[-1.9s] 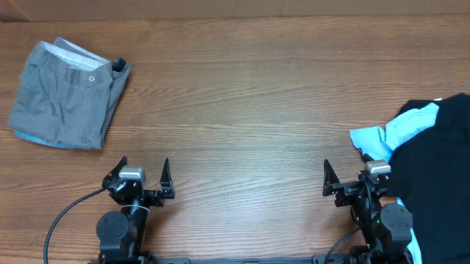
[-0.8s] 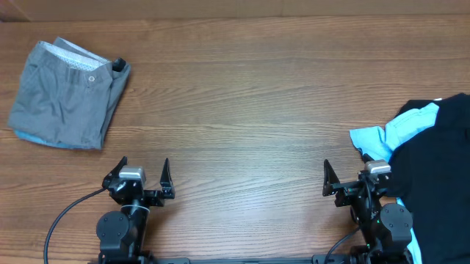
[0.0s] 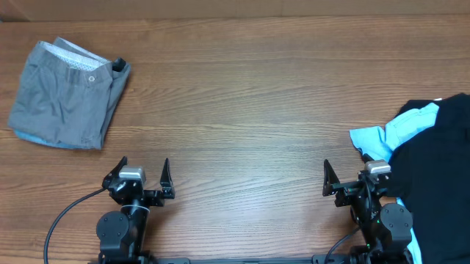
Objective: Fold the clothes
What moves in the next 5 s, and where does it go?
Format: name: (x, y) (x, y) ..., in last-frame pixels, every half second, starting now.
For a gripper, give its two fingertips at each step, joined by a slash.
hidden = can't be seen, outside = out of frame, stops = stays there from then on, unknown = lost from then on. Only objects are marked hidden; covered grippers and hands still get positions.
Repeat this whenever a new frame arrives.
black t-shirt: (436, 180) (436, 180) (436, 180) (436, 180) (436, 180) (436, 180) (427, 177) (406, 172) (384, 166) (344, 165) (330, 166)
robot's left gripper: (127, 158)/(166, 160) (129, 158)/(167, 160) (151, 158)/(184, 166) (136, 138)/(175, 143) (133, 120)/(173, 116) (134, 125)/(173, 119) (134, 124)/(173, 119) (134, 125)/(173, 119) (134, 124)/(173, 119) (129, 126)/(169, 120) (128, 123)/(168, 118)
robot's right gripper: (325, 163)/(363, 157) (325, 163)/(362, 156) (312, 166)/(346, 151) (319, 143)/(352, 136) (318, 104)/(352, 111) (406, 106)/(435, 134) (402, 131)/(423, 155) (406, 151)/(408, 152) (359, 107)/(360, 107) (217, 136)/(225, 133) (292, 98)/(299, 100)

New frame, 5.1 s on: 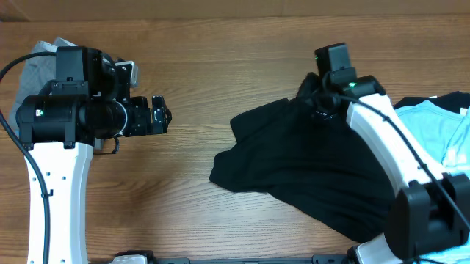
black t-shirt: (330, 166) (329, 167) (277, 163) (273, 165) (273, 164) (273, 163) (255, 155) (237, 148) (236, 141) (253, 129) (253, 129)
robot's left gripper: (130, 121)/(170, 116) (133, 119)/(173, 116) (130, 119)/(171, 117) (178, 117)/(178, 117) (216, 118)/(216, 118) (198, 93)/(198, 93) (157, 84)/(159, 84) (155, 75)/(163, 74) (151, 74)/(161, 73) (158, 83)/(167, 83) (158, 95)/(164, 95)
robot's right gripper: (306, 97)/(310, 99) (277, 103)/(277, 103) (195, 120)/(197, 121) (290, 63)/(295, 66) (304, 90)/(311, 92) (315, 103)/(322, 105) (320, 103)/(333, 108) (324, 119)/(336, 125) (335, 87)/(336, 88) (360, 64)/(384, 82) (340, 118)/(358, 133)

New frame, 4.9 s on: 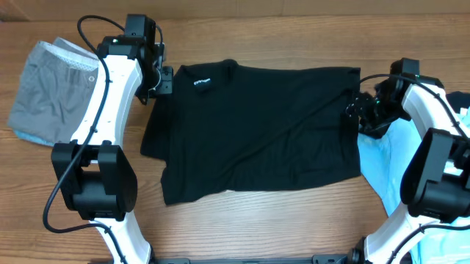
black t-shirt: (253, 129) (253, 129) (253, 129) (239, 126) (219, 124) (219, 125) (223, 132) stops
robot's left gripper: (159, 93)/(165, 93) (144, 104)/(153, 103) (183, 137)/(183, 137) (145, 122)/(145, 122) (149, 120)/(151, 119) (128, 84)/(135, 82) (128, 87)/(135, 85) (128, 91)/(136, 88) (128, 91)/(137, 89) (129, 97)/(138, 95) (130, 98)/(140, 95)
robot's right gripper: (341, 117)/(359, 131) (353, 115)/(376, 132) (346, 136)/(367, 153) (325, 157)/(340, 168) (297, 162)/(313, 167) (308, 187)/(310, 188) (315, 202)/(328, 209) (310, 196)/(324, 204) (310, 226)/(310, 226) (298, 196)/(315, 205) (301, 207)/(305, 210)

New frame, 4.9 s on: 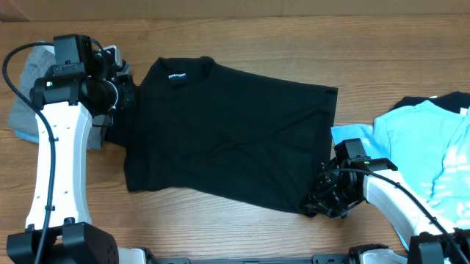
black t-shirt: (224, 134) (224, 134) (224, 134) (224, 134) (224, 134) (224, 134) (227, 135) (231, 135) (232, 136) (232, 140) (233, 142)
robot's left gripper: (130, 98)/(140, 95) (130, 98)/(140, 95) (130, 98)/(140, 95) (130, 101)/(140, 98) (147, 105)/(157, 104) (152, 105)/(164, 105) (152, 103)/(165, 103) (153, 110)/(165, 109) stops
robot's right gripper: (301, 206)/(309, 210) (301, 204)/(315, 212) (311, 215)/(311, 215) (312, 209)/(317, 212) (302, 146)/(316, 153) (305, 143)/(311, 145) (337, 148)/(337, 148) (335, 160)/(355, 171) (316, 204)/(325, 209) (321, 238)/(321, 238) (318, 140)/(322, 142)

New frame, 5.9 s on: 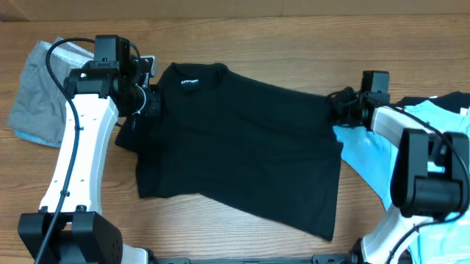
black t-shirt: (234, 145) (236, 139) (239, 133) (238, 131) (232, 120) (231, 120) (230, 120) (229, 120) (229, 120) (228, 123) (226, 128)
robot's left gripper: (154, 107)/(165, 107) (158, 107)/(170, 107) (177, 82)/(180, 82) (192, 82)/(192, 82) (168, 65)/(168, 65) (154, 58)/(159, 57) (133, 32)/(155, 33) (148, 111)/(164, 109) (158, 174)/(168, 170) (163, 189)/(163, 189) (144, 197)/(146, 195)
robot's right gripper: (334, 105)/(334, 105) (336, 73)/(336, 73) (340, 58)/(345, 62) (314, 80)/(321, 82) (304, 96)/(313, 97) (310, 152)/(319, 155) (318, 168)/(318, 169) (340, 174)/(343, 177) (333, 150)/(340, 156) (329, 155)/(336, 160) (324, 170)/(329, 174)

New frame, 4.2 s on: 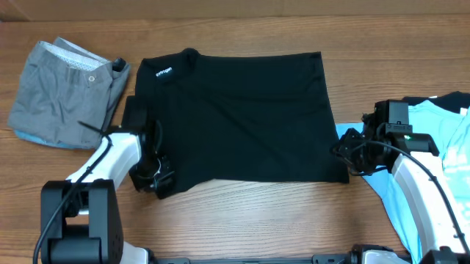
black t-shirt: (229, 120) (227, 126) (225, 130) (226, 131) (227, 131) (227, 131) (228, 129) (230, 125) stops
robot's left gripper: (162, 188)/(167, 184) (151, 197)/(151, 197) (143, 194)/(148, 191) (132, 169)/(143, 163) (151, 204)/(161, 196) (159, 200)/(164, 197) (166, 175)/(167, 175) (151, 156)/(161, 150) (158, 180)/(167, 177) (158, 191)/(167, 187) (162, 177)/(162, 177)
robot's right gripper: (331, 152)/(338, 158) (324, 167)/(331, 172) (329, 182)/(330, 183) (333, 154)/(346, 163) (331, 154)/(345, 164) (330, 153)/(345, 164) (331, 154)/(347, 165) (331, 153)/(348, 165) (331, 154)/(348, 166) (333, 155)/(350, 167) (335, 156)/(353, 167)

